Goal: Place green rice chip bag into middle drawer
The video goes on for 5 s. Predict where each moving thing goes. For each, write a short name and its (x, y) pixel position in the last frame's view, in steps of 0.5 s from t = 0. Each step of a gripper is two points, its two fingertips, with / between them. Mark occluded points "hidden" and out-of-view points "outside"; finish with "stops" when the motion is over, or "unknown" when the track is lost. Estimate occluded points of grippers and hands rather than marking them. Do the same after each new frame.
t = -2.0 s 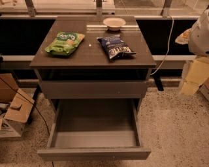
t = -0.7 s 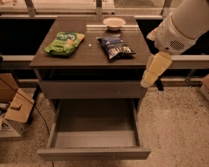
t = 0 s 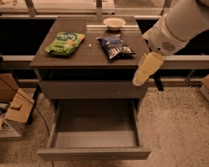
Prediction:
robot gripper: (136, 83)/(136, 73) (114, 78)/(116, 68) (98, 73)/(99, 63) (84, 68)/(85, 58) (75, 65)/(77, 55) (70, 64)/(72, 54) (64, 62)/(66, 49) (61, 58)/(64, 47) (57, 55)/(62, 46) (56, 52)/(61, 44) (57, 49)/(60, 43)

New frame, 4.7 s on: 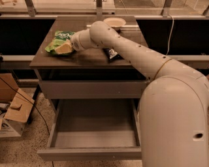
green rice chip bag: (63, 43) (63, 42) (63, 41) (65, 43) (66, 51) (65, 66) (62, 87) (78, 102) (94, 110) (103, 116) (100, 120)
robot gripper: (56, 51)/(60, 44) (57, 48)/(61, 43) (59, 45)/(61, 42) (61, 46)/(64, 42) (63, 54)/(66, 48) (62, 69)/(67, 61) (60, 92)/(65, 82) (77, 107)/(81, 98) (93, 112)/(97, 105) (103, 117)/(106, 111) (101, 119)/(104, 114)

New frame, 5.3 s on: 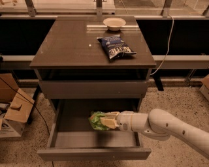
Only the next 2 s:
green rice chip bag: (101, 121) (104, 125) (106, 127) (106, 130) (107, 132)
robot gripper: (101, 120)/(104, 114) (104, 123)/(107, 118) (105, 126)/(109, 121) (105, 129)/(110, 123) (106, 131)/(111, 126)

